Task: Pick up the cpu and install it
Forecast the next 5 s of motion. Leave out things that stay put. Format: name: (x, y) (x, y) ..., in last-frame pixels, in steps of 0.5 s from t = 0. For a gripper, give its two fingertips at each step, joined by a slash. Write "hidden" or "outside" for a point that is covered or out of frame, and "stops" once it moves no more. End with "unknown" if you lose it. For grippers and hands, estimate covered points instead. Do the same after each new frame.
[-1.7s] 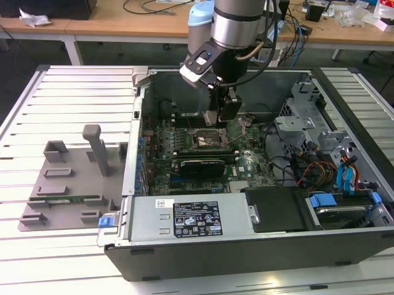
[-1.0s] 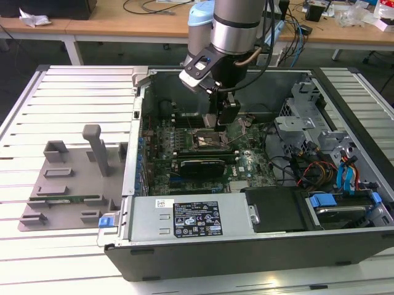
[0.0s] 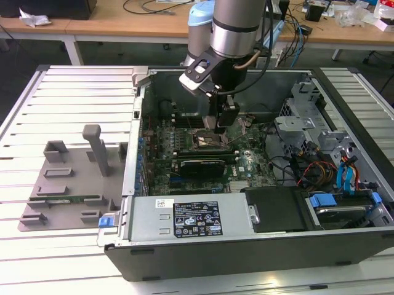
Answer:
square silver CPU: (211, 123) (211, 123) (211, 124) (211, 125) (209, 128) (209, 128) (209, 130) (209, 130) (209, 132) stops
gripper: (217, 136)/(213, 122) (217, 136)/(213, 123) (217, 137)/(212, 124) (217, 138)/(212, 125) (216, 140)/(212, 127) (215, 140)/(212, 127) (215, 141)/(211, 128) stops

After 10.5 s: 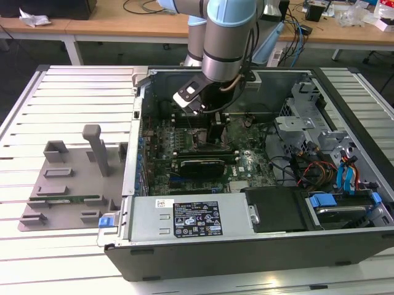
gripper: (210, 145)/(207, 130) (210, 139)/(208, 127) (210, 126)/(209, 123) (211, 114)/(211, 113) (211, 113)/(211, 112) (214, 113)/(214, 112) (224, 112)/(224, 112) (234, 112)/(234, 112) (244, 113)/(244, 113) (248, 117)/(248, 116) (249, 120)/(249, 120)

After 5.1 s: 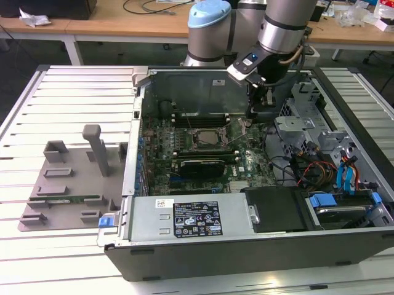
metal CPU socket retention frame: (235, 131) (235, 131) (233, 130) (230, 129) (225, 127) (220, 130) (214, 133) (209, 136) stops
gripper: (250, 121)/(249, 121) (250, 125)/(250, 125) (248, 128)/(247, 128) (239, 129)/(239, 128) (232, 129)/(232, 129) (227, 129)/(227, 129) (224, 129)/(224, 129) (216, 132)/(216, 132) (210, 134)/(210, 134) (206, 135)/(205, 135) (202, 138)/(202, 137)

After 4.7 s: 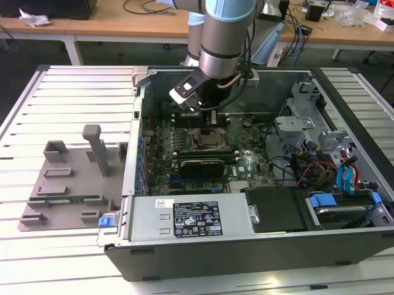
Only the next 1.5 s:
gripper: (204, 136)/(204, 136) (201, 138)/(201, 138) (203, 139)/(203, 139) (214, 137)/(214, 137)

